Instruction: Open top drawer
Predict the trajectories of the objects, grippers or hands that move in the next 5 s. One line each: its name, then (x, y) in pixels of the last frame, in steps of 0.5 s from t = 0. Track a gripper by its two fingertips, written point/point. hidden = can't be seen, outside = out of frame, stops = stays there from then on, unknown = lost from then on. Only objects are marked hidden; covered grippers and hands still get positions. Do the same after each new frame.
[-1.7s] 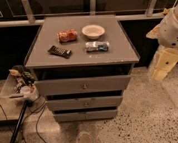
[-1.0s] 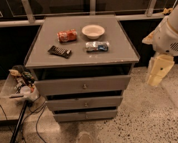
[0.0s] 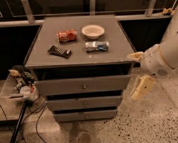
robot gripper with yellow fingers: (127, 57)/(132, 101) (124, 58)/(129, 101) (119, 60)/(124, 103) (114, 64)/(118, 106) (109, 69)/(113, 108) (108, 69)/(110, 104) (107, 69)/(107, 102) (104, 68)/(104, 100) (103, 68)/(102, 98) (104, 69)/(102, 99) (103, 69)/(102, 98)

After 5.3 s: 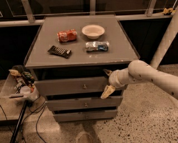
gray top drawer: (83, 73) (83, 73) (83, 74) (83, 75) (83, 76) (83, 77) (83, 77) stops
robot gripper with yellow fingers: (103, 70)/(101, 98) (102, 72)/(100, 92) (101, 75)/(99, 88) (100, 77)/(99, 86) (101, 78)/(100, 87) (101, 79)/(100, 88) (101, 79)/(100, 88) (101, 80)/(100, 89) (102, 81)/(101, 90) (102, 79)/(101, 94) (103, 77)/(102, 97)

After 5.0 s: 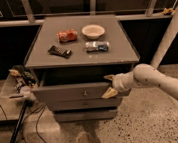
gray top drawer: (83, 78) (83, 79) (83, 81) (83, 82) (83, 82) (83, 82) (83, 82) (83, 83) (83, 83) (83, 86) (83, 88)
robot gripper with yellow fingers: (103, 77)/(102, 97) (103, 81)/(102, 92) (104, 83)/(104, 92) (105, 84)/(104, 94) (105, 84)/(104, 94) (105, 85)/(104, 95) (106, 83)/(104, 99) (108, 80)/(106, 103) (107, 85)/(106, 96) (107, 89)/(106, 99) (107, 92)/(107, 102)

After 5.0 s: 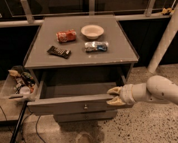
gray top drawer: (83, 88) (83, 88) (83, 88) (83, 88) (83, 88) (83, 89) (83, 91) (84, 93) stops
robot gripper with yellow fingers: (107, 92)/(107, 102) (107, 92)/(107, 102) (107, 92)/(107, 102) (107, 88)/(106, 105) (109, 83)/(107, 111) (107, 91)/(106, 105) (109, 96)/(108, 106) (110, 98)/(109, 108) (110, 99)/(109, 109) stops

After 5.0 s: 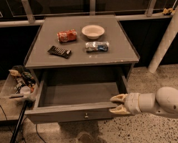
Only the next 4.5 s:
robot gripper with yellow fingers: (110, 100)/(109, 110) (110, 96)/(109, 112) (109, 99)/(108, 109) (112, 101)/(111, 110) (114, 105)/(113, 112) (117, 109)/(117, 113) (123, 116)/(123, 118) (124, 116)/(123, 118) (124, 117)/(123, 119) (130, 105)/(124, 136)

